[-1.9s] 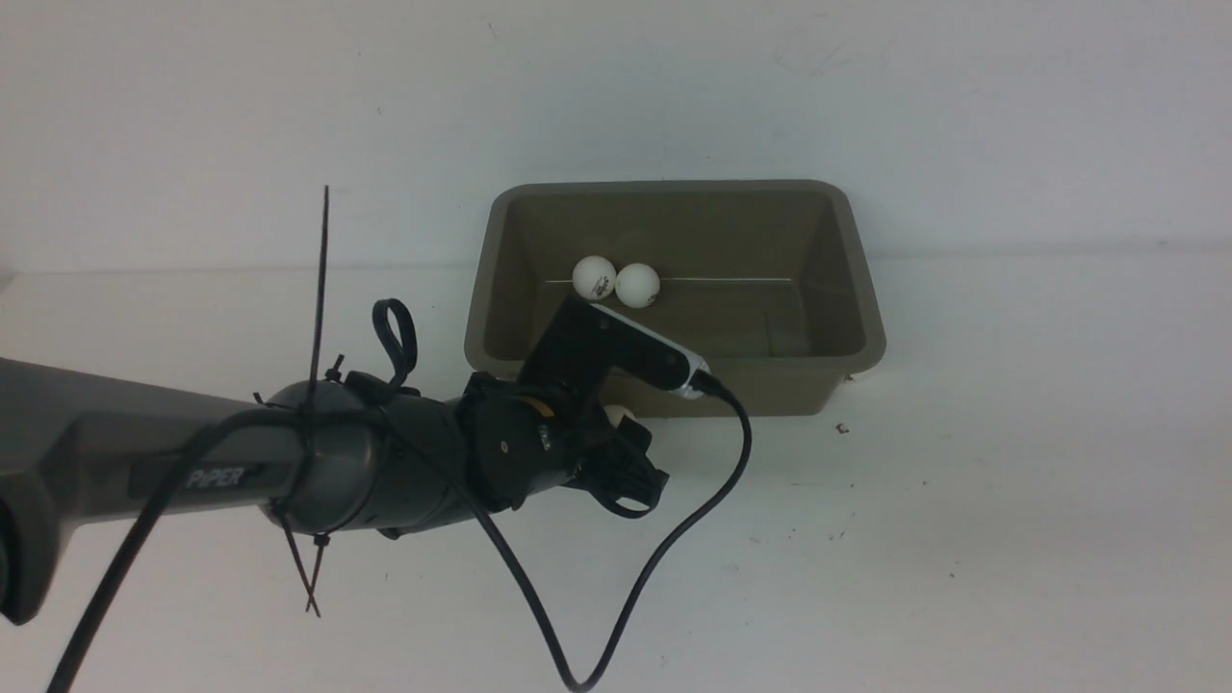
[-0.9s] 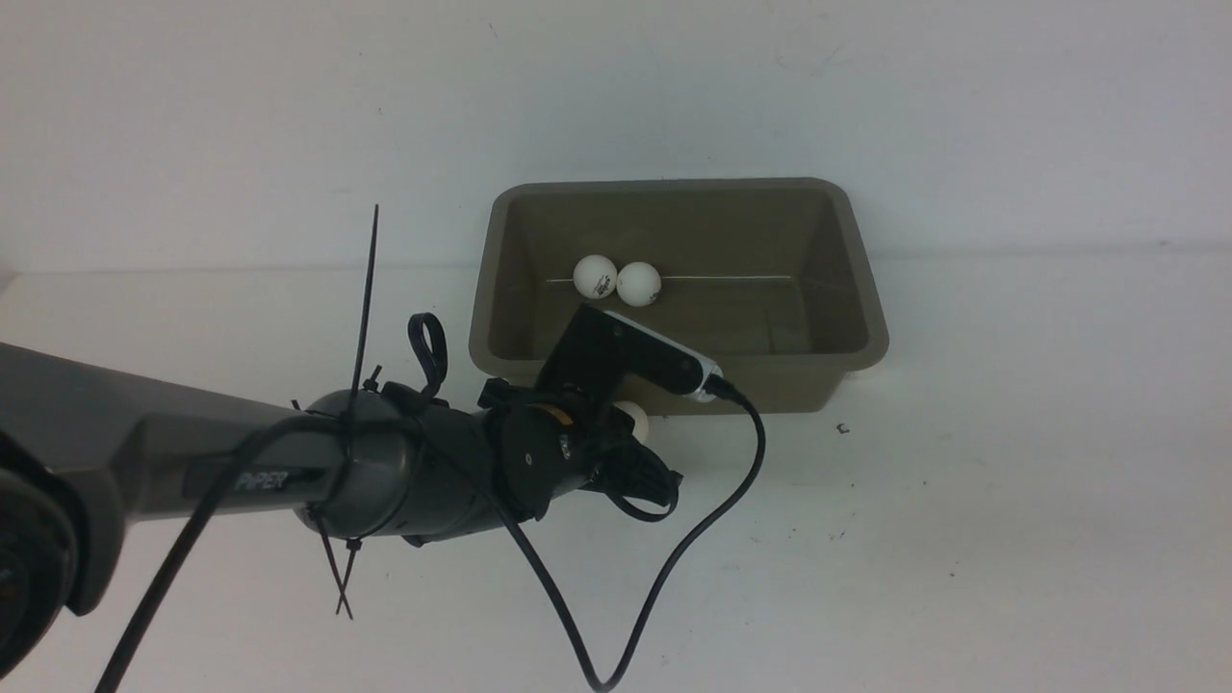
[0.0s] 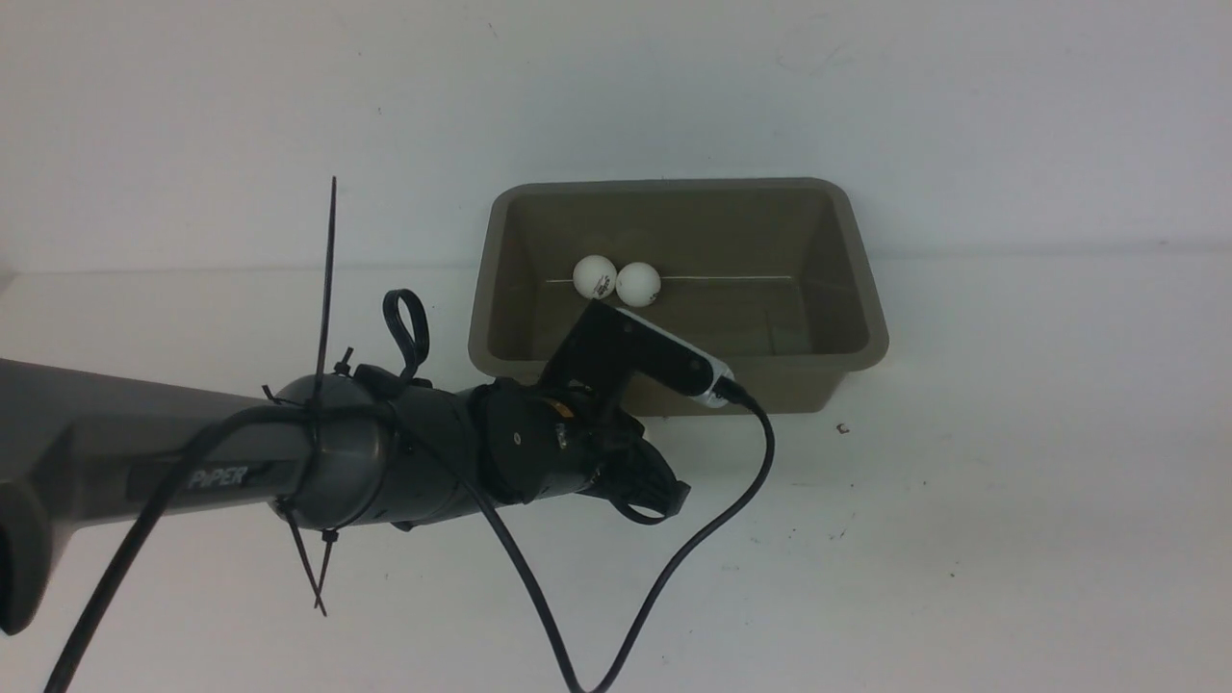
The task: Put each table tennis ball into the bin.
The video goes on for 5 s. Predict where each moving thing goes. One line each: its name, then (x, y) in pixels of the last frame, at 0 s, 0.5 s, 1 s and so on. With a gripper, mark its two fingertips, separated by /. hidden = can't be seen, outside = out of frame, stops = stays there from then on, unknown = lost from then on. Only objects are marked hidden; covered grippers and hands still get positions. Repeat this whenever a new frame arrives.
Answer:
robot's left gripper: (632, 447)/(658, 465) (615, 419)/(669, 453) (608, 411)/(662, 444) (600, 411)/(654, 443) (604, 420)/(658, 450) (605, 426)/(651, 451) (611, 434)/(651, 456) (636, 465)/(677, 491) (695, 407)/(737, 442) (569, 233)/(614, 257) (596, 246)/(635, 279)

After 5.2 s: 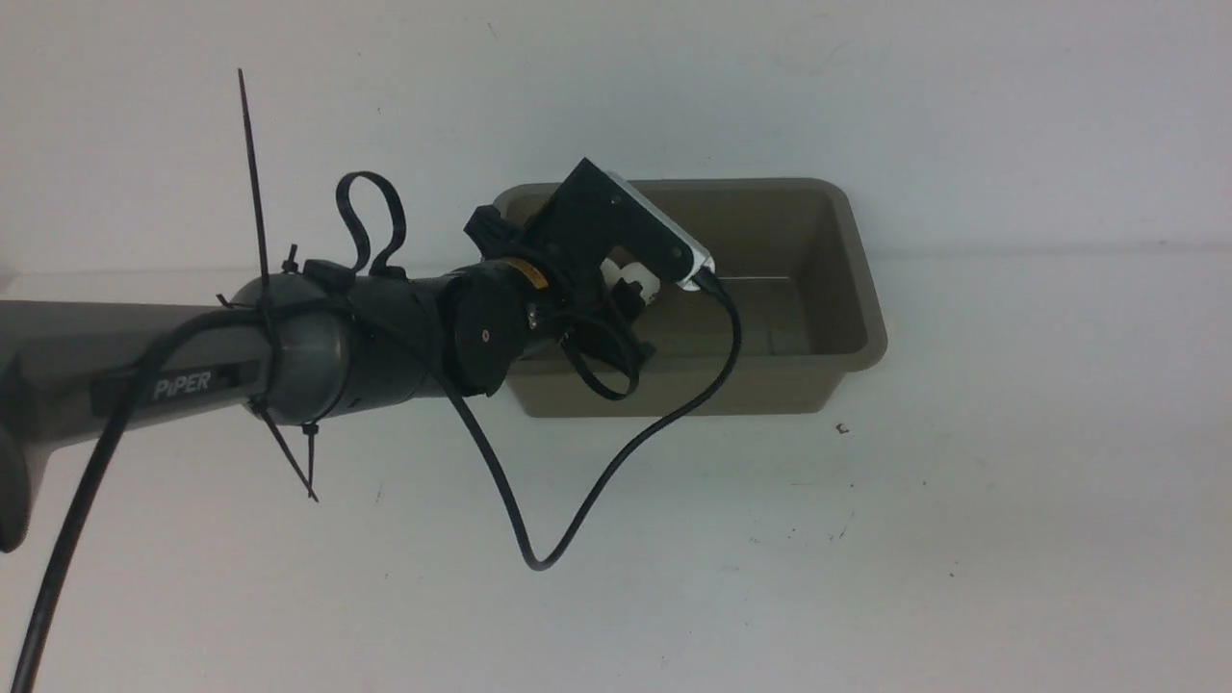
robot's left gripper: (597, 256)/(643, 294) (595, 229)/(650, 262) (583, 302)/(634, 345) (405, 376)/(464, 415) (485, 359)/(544, 394) (513, 211)/(581, 249) (479, 174)/(552, 217) stops
robot's right gripper: outside outside outside outside outside (1126, 269)/(1173, 261) (1045, 295)/(1079, 278) (999, 252)/(1027, 227) (949, 292)/(978, 265) (913, 309)/(961, 271) (882, 328)/(928, 293)

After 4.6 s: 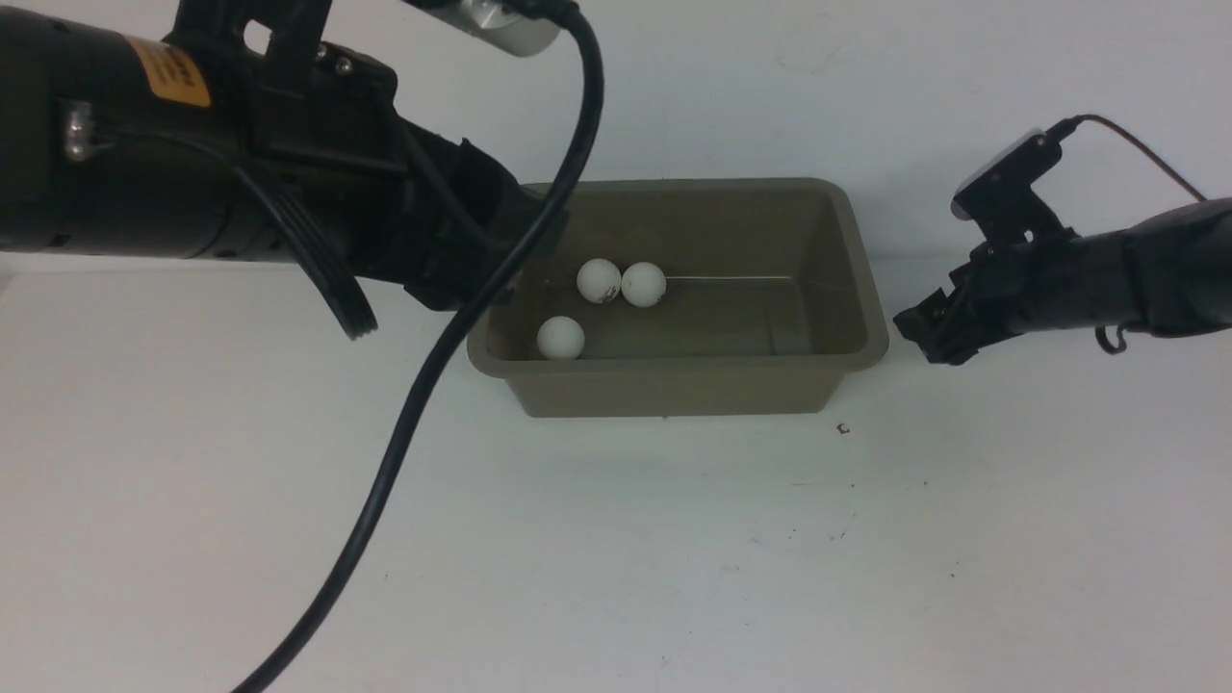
robot's left gripper: (479, 182)/(551, 227) (479, 182)/(551, 226) (479, 181)/(551, 225) (479, 170)/(553, 214) (480, 167)/(553, 210) (480, 153)/(554, 196) (480, 153)/(554, 196) (485, 152)/(559, 193) (486, 151)/(561, 192) (486, 141)/(562, 182) (486, 139)/(562, 179)
robot's right gripper: (901, 324)/(947, 287) (878, 332)/(923, 297) (862, 315)/(907, 283) (857, 317)/(887, 296) (882, 304)/(882, 304) (872, 290)/(881, 282) (856, 303)/(903, 269) (858, 298)/(898, 268) (859, 297)/(898, 269) (889, 289)/(891, 288) (908, 277)/(920, 270)

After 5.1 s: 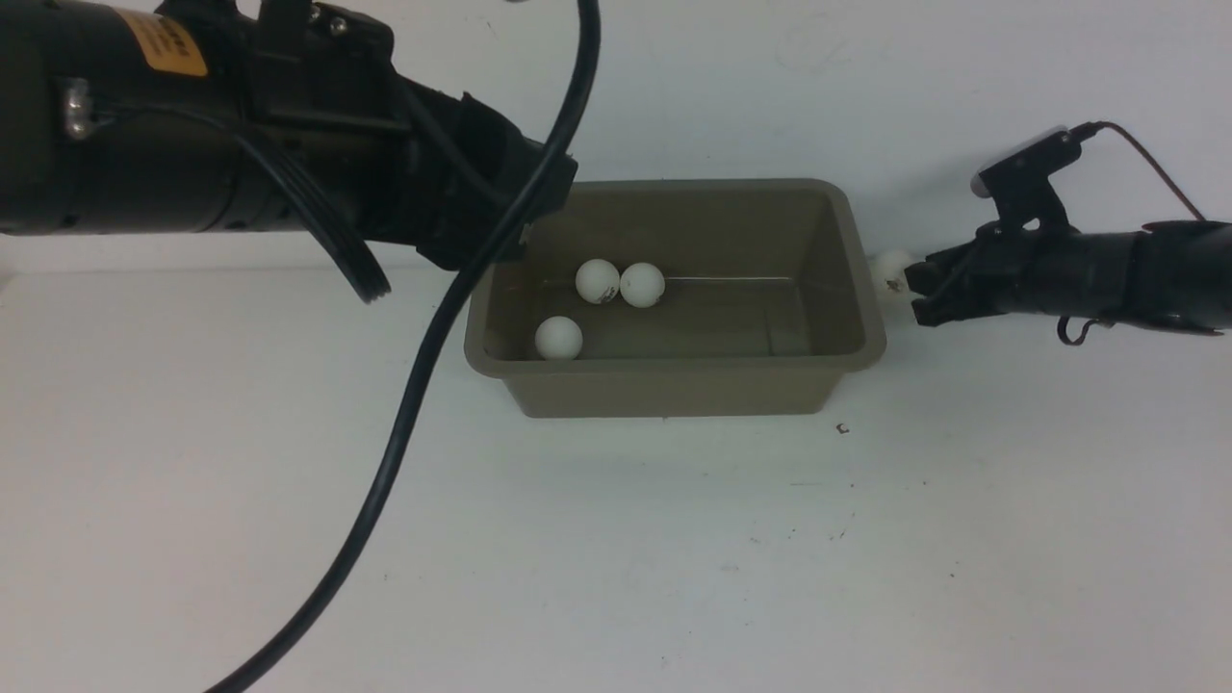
white table tennis ball: (893, 275) (907, 268) (911, 266) (917, 264) (931, 211) (874, 203) (823, 214) (807, 241) (787, 279) (776, 307) (778, 319)
robot's left gripper: (486, 139)/(562, 179) (486, 139)/(562, 179) (486, 139)/(562, 179) (487, 139)/(562, 179) (486, 123)/(562, 162) (485, 112)/(563, 151) (485, 110)/(563, 149) (485, 110)/(563, 150) (483, 107)/(560, 148) (481, 93)/(559, 134) (481, 96)/(559, 137)
robot's right gripper: (906, 276)/(923, 266) (892, 266)/(935, 242) (888, 262)/(931, 239) (897, 273)/(930, 256) (913, 212)/(948, 193) (852, 215)/(876, 193) (817, 214)/(832, 194) (813, 151)/(840, 130) (1014, 89)/(1045, 69) (1005, 221)/(1029, 184) (921, 287)/(945, 245)

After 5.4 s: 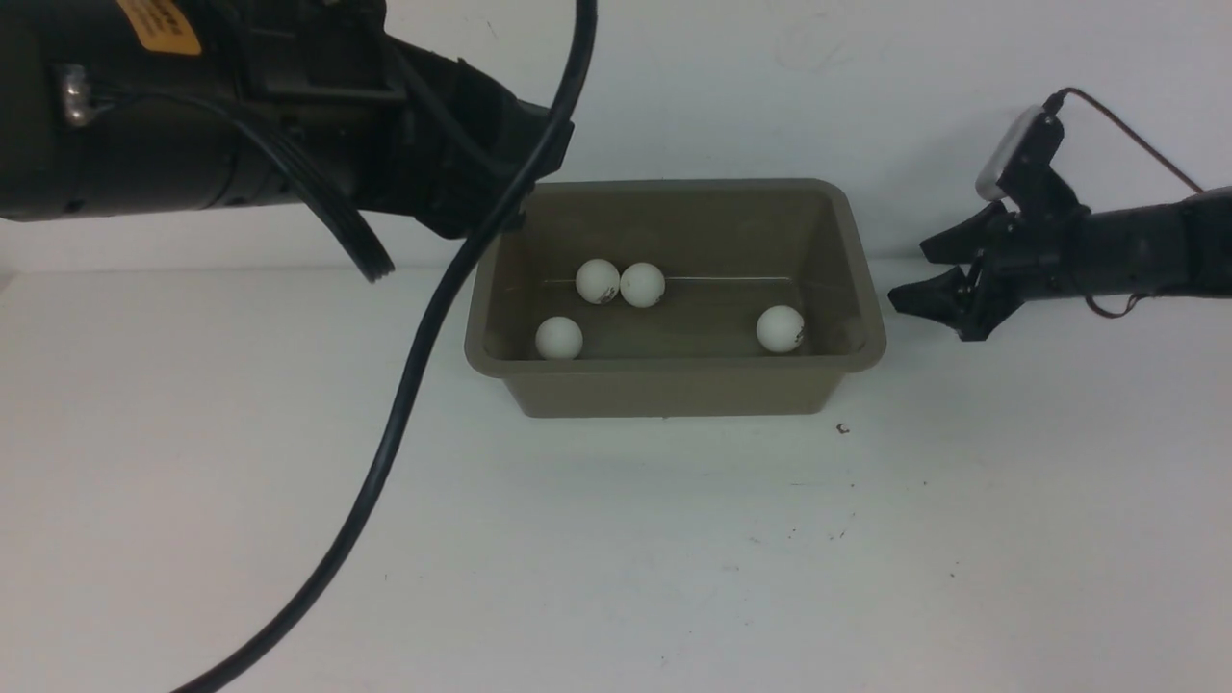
white table tennis ball: hidden hidden hidden hidden hidden hidden (872, 219) (757, 230) (717, 282) (695, 293) (690, 284)
robot's left gripper: (481, 99)/(558, 140) (482, 121)/(558, 164) (482, 124)/(558, 166) (482, 124)/(558, 166) (482, 124)/(558, 166) (482, 124)/(558, 166) (482, 124)/(558, 166) (481, 124)/(557, 166) (482, 124)/(558, 166) (490, 103)/(568, 141) (490, 96)/(569, 133)
robot's right gripper: (895, 296)/(921, 254) (834, 307)/(859, 265) (829, 299)/(855, 261) (819, 286)/(847, 249) (818, 301)/(840, 271) (841, 288)/(864, 259) (868, 241)/(886, 208) (765, 246)/(775, 213) (738, 171)/(769, 134) outside outside

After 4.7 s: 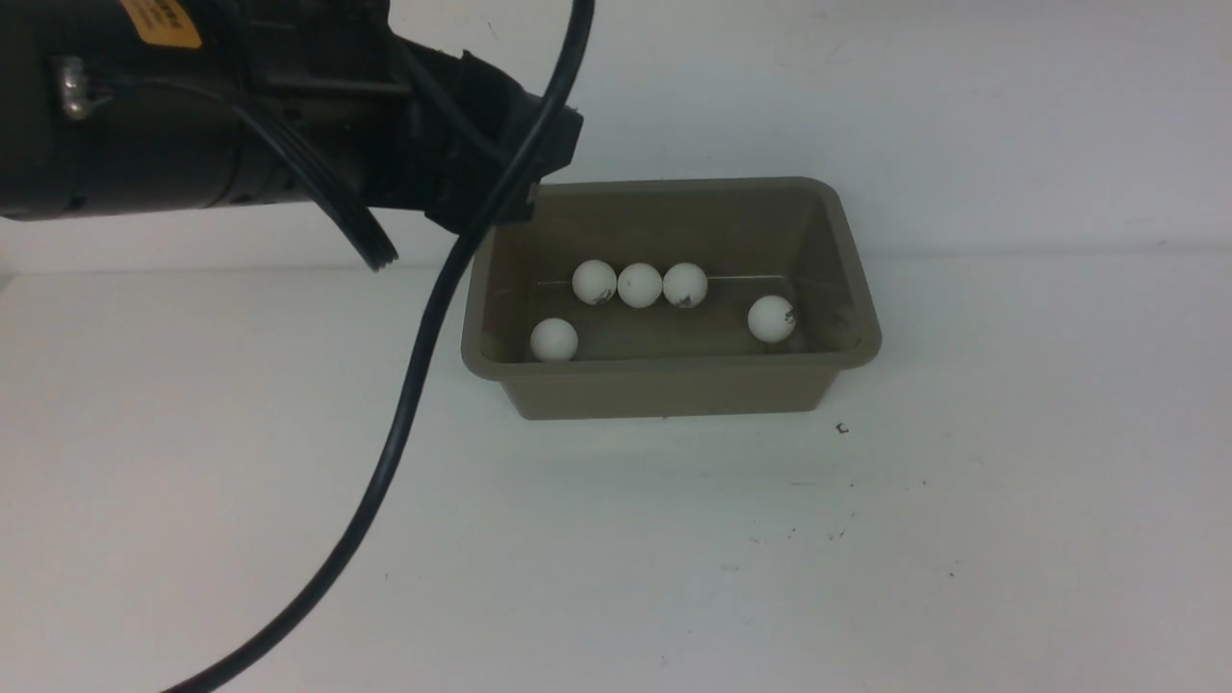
white table tennis ball: (685, 285) (693, 283) (719, 283) (732, 280) (729, 281) (716, 281) stops
robot's left gripper: (490, 97)/(569, 134) (490, 96)/(569, 133) (494, 97)/(573, 131) (495, 97)/(574, 131) (495, 96)/(574, 131) (494, 84)/(573, 118) (494, 84)/(573, 118) (494, 88)/(574, 123) (514, 118)/(590, 151) (516, 106)/(592, 138) (516, 102)/(592, 134)
robot's right gripper: outside outside outside outside outside (1092, 290)/(1169, 244) outside outside outside outside (1218, 593)/outside

